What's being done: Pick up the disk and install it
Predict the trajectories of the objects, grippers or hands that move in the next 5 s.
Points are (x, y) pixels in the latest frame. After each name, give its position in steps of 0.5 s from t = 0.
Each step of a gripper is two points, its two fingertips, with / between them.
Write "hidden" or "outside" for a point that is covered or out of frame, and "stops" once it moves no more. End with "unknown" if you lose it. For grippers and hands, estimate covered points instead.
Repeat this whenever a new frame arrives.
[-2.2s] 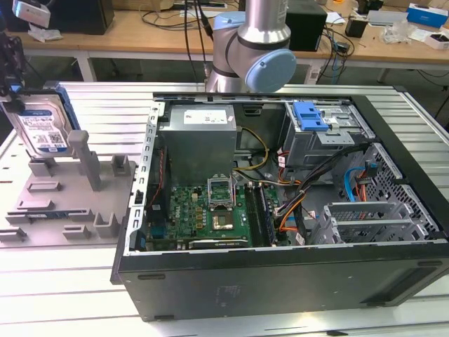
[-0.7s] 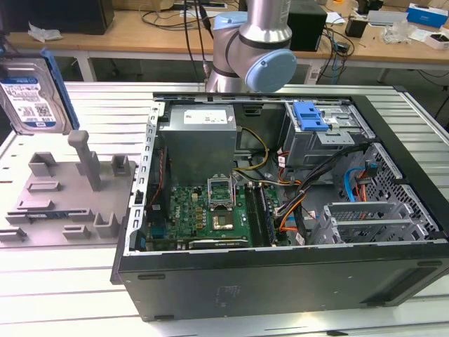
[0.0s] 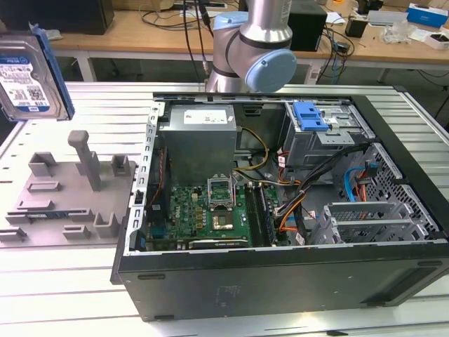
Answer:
hard disk in blue caddy: (25, 79) (19, 67) (15, 59) (12, 52) (25, 55) (38, 57) (53, 60) (71, 65) (88, 68) (110, 73) (130, 78)
gripper: outside outside outside outside outside (7, 26)/outside (22, 30)/(13, 38) (41, 33)/(32, 41) (57, 36)/(49, 45) (81, 41)/(74, 50) (102, 45)/(96, 54)

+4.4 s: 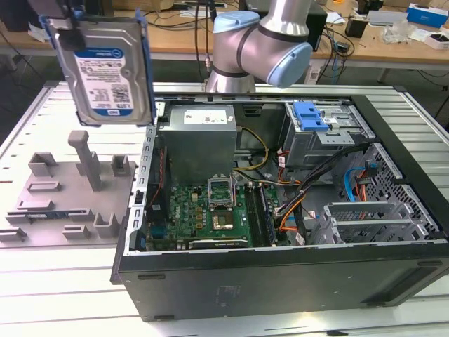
hard disk in blue caddy: (107, 72) (126, 77) (148, 82) (173, 87) (198, 93) (224, 98) (258, 104) (278, 107) (288, 107) stops
gripper: (78, 40)/(71, 49) (98, 45)/(93, 54) (120, 49)/(115, 58) (151, 55)/(148, 65) (174, 60)/(172, 70) (202, 64)/(202, 75) (236, 69)/(238, 80) (263, 72)/(267, 83) stops

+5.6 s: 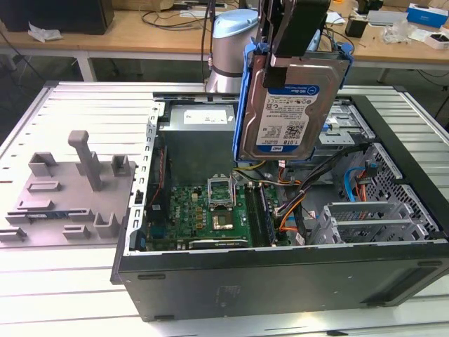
hard disk in blue caddy: (288, 107) (290, 109) (292, 111) (294, 113) (296, 114) (299, 116) (304, 117) (310, 120) (317, 123) (327, 127) (337, 132)
gripper: (265, 72)/(270, 83) (266, 72)/(270, 84) (267, 76)/(272, 89) (269, 79)/(274, 93) (271, 79)/(276, 93) (276, 80)/(281, 94) (279, 82)/(285, 96) (287, 85)/(293, 99) (295, 87)/(302, 102) (305, 91)/(312, 106) (317, 95)/(325, 111)

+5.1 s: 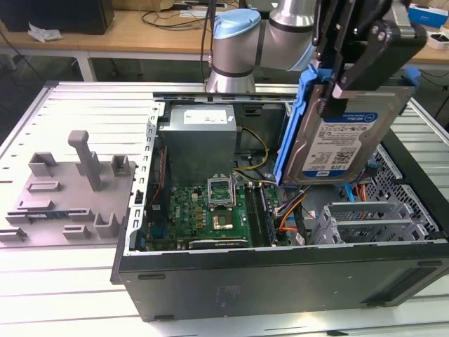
hard disk in blue caddy: (340, 133) (351, 135) (362, 137) (374, 139) (385, 141) (399, 144) (407, 145) (408, 146) (407, 147) (407, 149) (406, 150)
gripper: (320, 96)/(328, 112) (335, 100)/(345, 116) (346, 102)/(357, 117) (360, 103)/(371, 119) (374, 105)/(386, 122) (388, 108)/(401, 124) (396, 110)/(410, 126) (396, 111)/(410, 127) (396, 112)/(410, 128) (396, 114)/(409, 130) (394, 116)/(408, 132)

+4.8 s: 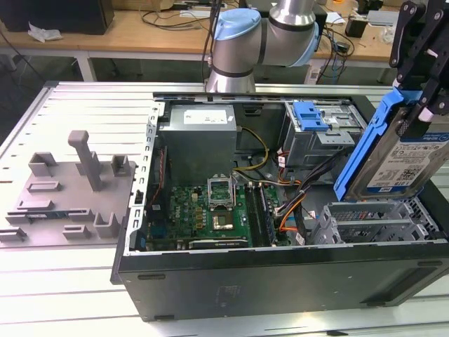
hard disk in blue caddy: (407, 150) (405, 151) (404, 153) (404, 155) (404, 156) (404, 158) (403, 160) (403, 162) (401, 164) (400, 167) (398, 171)
gripper: (395, 115)/(409, 131) (394, 117)/(407, 133) (393, 119)/(406, 136) (392, 121)/(405, 138) (392, 124)/(405, 140) (392, 126)/(405, 142) (392, 128)/(405, 144) (391, 130)/(404, 147) (390, 133)/(403, 150) (389, 136)/(402, 153) (388, 140)/(400, 157)

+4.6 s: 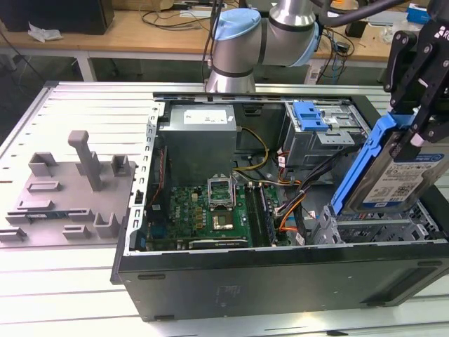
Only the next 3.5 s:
hard disk in blue caddy: (400, 167) (397, 171) (395, 176) (392, 180) (388, 186) (384, 193) (377, 203) (360, 225)
gripper: (389, 137)/(402, 154) (388, 140)/(400, 157) (386, 145)/(398, 162) (383, 151)/(394, 168) (380, 157)/(391, 174) (374, 168)/(384, 185) (370, 176)/(380, 194) (368, 171)/(383, 197)

